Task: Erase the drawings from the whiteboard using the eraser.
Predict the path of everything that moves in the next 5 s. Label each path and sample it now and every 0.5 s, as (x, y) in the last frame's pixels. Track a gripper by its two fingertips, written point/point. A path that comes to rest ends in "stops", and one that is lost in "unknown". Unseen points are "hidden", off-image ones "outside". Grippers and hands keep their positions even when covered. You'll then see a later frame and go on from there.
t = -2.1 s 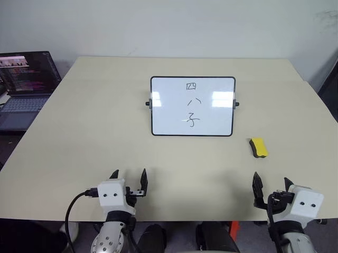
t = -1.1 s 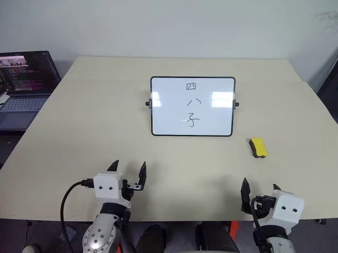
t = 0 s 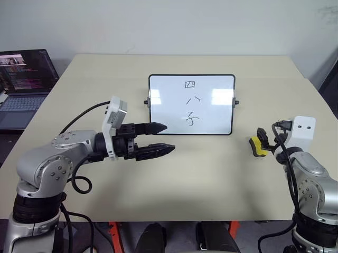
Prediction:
yellow and black eraser: (258, 147) (258, 147) (258, 147) (258, 147) (258, 147) (258, 147) (258, 146) (258, 142) (256, 132) (240, 101) (220, 81)
left gripper: (167, 127)/(175, 147) (167, 128)/(174, 149) (167, 125)/(175, 148) (170, 122)/(177, 146) (170, 122)/(178, 146) (170, 121)/(178, 145) (170, 121)/(178, 145) (169, 119)/(178, 142) (166, 114)/(176, 138) (146, 100)/(162, 119) (145, 98)/(162, 115)
right gripper: (259, 128)/(285, 130) (251, 135)/(277, 135) (249, 139)/(274, 138) (247, 141)/(271, 139) (245, 143)/(269, 141) (246, 143)/(270, 141) (248, 145)/(268, 142) (251, 143)/(265, 141) (249, 134)/(263, 131) (234, 103)/(248, 100) (215, 84)/(228, 80)

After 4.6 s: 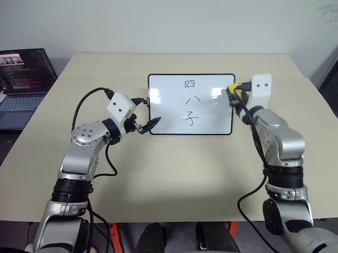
yellow and black eraser: (236, 93) (217, 78) (207, 71) (204, 71) (203, 79) (193, 81) (182, 84) (173, 81) (167, 71) (167, 72) (173, 79)
left gripper: (145, 100)/(161, 117) (144, 97)/(162, 114) (145, 96)/(162, 113) (145, 96)/(163, 112) (144, 95)/(162, 111) (140, 94)/(159, 110) (136, 94)/(156, 110) (133, 93)/(155, 109) (134, 93)/(156, 108) stops
right gripper: (230, 95)/(243, 92) (211, 81)/(224, 78) (202, 73)/(214, 70) (199, 74)/(211, 70) (198, 82)/(210, 78) (188, 84)/(200, 80) (177, 87)/(189, 82) (169, 85)/(180, 79) (163, 75)/(174, 68) (164, 77)/(174, 69) (171, 84)/(178, 75)

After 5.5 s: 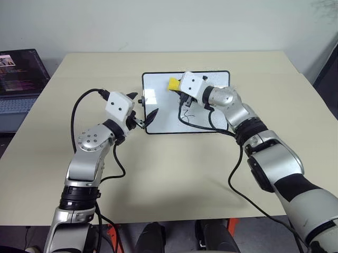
yellow and black eraser: (178, 86) (181, 82) (187, 83) (197, 84) (204, 85) (196, 84) (185, 82) (194, 82) (206, 81) (211, 86) (215, 90)
left gripper: (138, 93)/(158, 109) (142, 94)/(163, 109) (146, 95)/(166, 110) (147, 96)/(167, 110) (148, 96)/(168, 110) (151, 94)/(170, 110) (151, 94)/(171, 110) (151, 94)/(171, 110) (151, 94)/(171, 110) (153, 95)/(172, 111) (156, 95)/(174, 111)
right gripper: (177, 92)/(182, 81) (180, 88)/(186, 78) (186, 88)/(193, 78) (196, 90)/(202, 80) (203, 91)/(209, 81) (194, 90)/(202, 80) (183, 88)/(191, 78) (192, 88)/(200, 78) (204, 87)/(212, 77) (208, 91)/(217, 83) (210, 94)/(221, 87)

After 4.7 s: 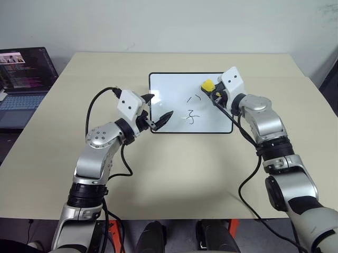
yellow and black eraser: (212, 90) (217, 90) (215, 91) (206, 91) (191, 93) (175, 95) (174, 100) (183, 99) (195, 94) (206, 92) (207, 91)
left gripper: (155, 95)/(173, 111) (157, 96)/(175, 112) (155, 100)/(174, 115) (154, 102)/(173, 116) (153, 103)/(172, 117) (153, 103)/(172, 117) (153, 104)/(172, 118) (156, 104)/(175, 118) (157, 103)/(176, 118) stops
right gripper: (208, 94)/(218, 86) (212, 94)/(223, 87) (210, 95)/(221, 88) (202, 95)/(212, 88) (187, 98)/(197, 90) (172, 100)/(182, 92) (171, 105)/(180, 97) (180, 104)/(189, 96) (192, 99)/(201, 91) (203, 97)/(212, 89) (204, 96)/(213, 88)

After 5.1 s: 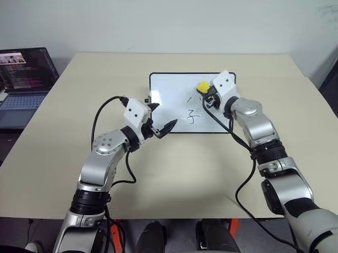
yellow and black eraser: (206, 91) (181, 89) (187, 87) (193, 84) (188, 92) (183, 99) (181, 101) (182, 89) (191, 89) (184, 94) (178, 103)
right gripper: (203, 96)/(212, 88) (178, 94)/(187, 86) (184, 92)/(193, 84) (191, 90)/(199, 81) (185, 97)/(193, 89) (181, 104)/(189, 96) (178, 106)/(187, 98) (179, 93)/(188, 85) (188, 94)/(197, 86) (181, 99)/(190, 91) (175, 108)/(184, 100)

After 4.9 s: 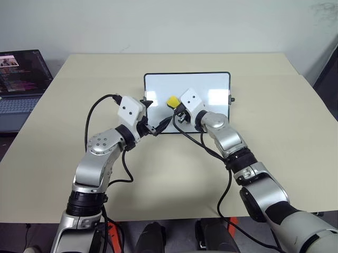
yellow and black eraser: (176, 105) (185, 95) (192, 94) (194, 96) (192, 103) (190, 108) (190, 94) (203, 91) (208, 86) (205, 93) (204, 98)
left gripper: (153, 101)/(173, 116) (155, 103)/(174, 118) (157, 105)/(175, 119) (156, 105)/(175, 119) (155, 105)/(174, 119) (155, 105)/(173, 119) (156, 105)/(174, 119) (160, 106)/(178, 121) stops
right gripper: (174, 110)/(182, 102) (182, 100)/(191, 92) (189, 99)/(198, 91) (191, 100)/(200, 93) (189, 108)/(198, 100) (187, 113)/(195, 105) (187, 99)/(196, 91) (200, 96)/(209, 88) (205, 91)/(214, 83) (202, 98)/(211, 90) (201, 103)/(210, 95)

